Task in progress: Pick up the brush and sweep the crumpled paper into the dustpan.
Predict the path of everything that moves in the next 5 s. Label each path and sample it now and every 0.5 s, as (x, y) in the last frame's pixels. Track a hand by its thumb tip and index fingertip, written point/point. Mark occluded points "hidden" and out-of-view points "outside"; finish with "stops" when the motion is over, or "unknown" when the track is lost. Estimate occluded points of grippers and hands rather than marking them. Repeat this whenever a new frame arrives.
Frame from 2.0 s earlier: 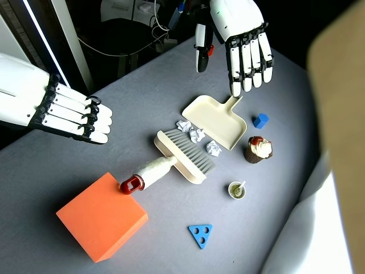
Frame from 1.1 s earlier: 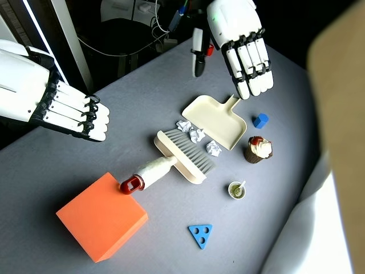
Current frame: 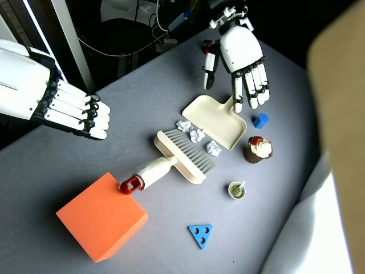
left robot hand: (70, 92)/(108, 110) (71, 92)/(109, 108) (71, 92)/(109, 108) (71, 91)/(109, 107) (72, 97)/(113, 111) (74, 105)/(119, 117) (76, 113)/(124, 123) (78, 121)/(134, 122) (79, 130)/(146, 120) (81, 139)/(157, 118) (99, 143)/(168, 126)
right robot hand: (207, 87)/(238, 110) (211, 92)/(243, 112) (208, 96)/(237, 114) (212, 97)/(236, 114) (216, 99)/(236, 113) (221, 101)/(237, 113) (225, 102)/(238, 112) stops

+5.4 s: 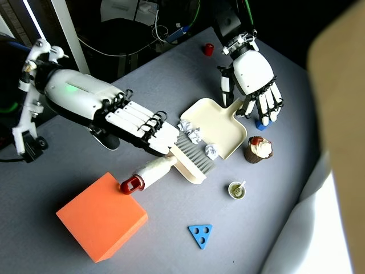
cream hand brush with red handle tip: (173, 161) (173, 161) (173, 161) (173, 161) (173, 161) (171, 161) (164, 162) (160, 161) (167, 152) (161, 151) (163, 143)
orange box: (102, 217) (102, 217) (102, 217) (102, 217) (102, 217) (102, 219) (101, 222) stops
left robot hand: (114, 146)/(177, 132) (128, 160)/(186, 152) (140, 170)/(198, 162) (147, 172)/(202, 167) (152, 174)/(200, 171) (154, 176)/(182, 176) (152, 181)/(171, 177) (150, 185)/(163, 176) (154, 186)/(169, 172) (152, 189)/(171, 172) (155, 178)/(172, 158)

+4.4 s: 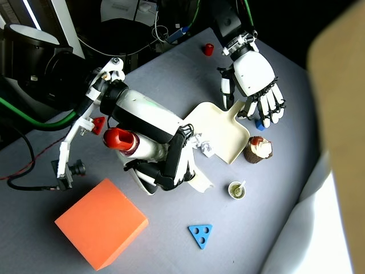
cream hand brush with red handle tip: (161, 153) (162, 145) (165, 158) (173, 153) (179, 144) (185, 135) (190, 127) (198, 128) (201, 130) (201, 132) (206, 131)
left robot hand: (152, 192)/(171, 175) (154, 180)/(172, 160) (155, 194)/(173, 173) (167, 187)/(181, 167) (175, 177)/(187, 158) (182, 168)/(194, 149) (190, 159)/(200, 140) (201, 160)/(208, 140) (205, 158)/(211, 140) (206, 162)/(210, 144) (210, 159)/(214, 142)

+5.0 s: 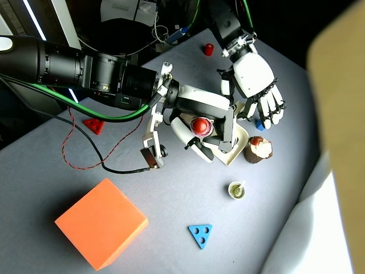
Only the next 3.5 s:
cream hand brush with red handle tip: (206, 131) (208, 131) (210, 130) (210, 122) (180, 135) (155, 142) (132, 146) (124, 162)
left robot hand: (210, 159)/(214, 142) (210, 161)/(216, 144) (211, 162)/(218, 144) (211, 156)/(219, 138) (180, 174)/(191, 153) (149, 178)/(164, 158) (117, 140)/(159, 145) (111, 129)/(183, 150)
right robot hand: (227, 109)/(240, 116) (227, 109)/(240, 116) (228, 109)/(240, 116) (228, 109)/(241, 116) (229, 110)/(244, 120) (226, 111)/(254, 128) (221, 108)/(255, 129) (224, 101)/(262, 123)

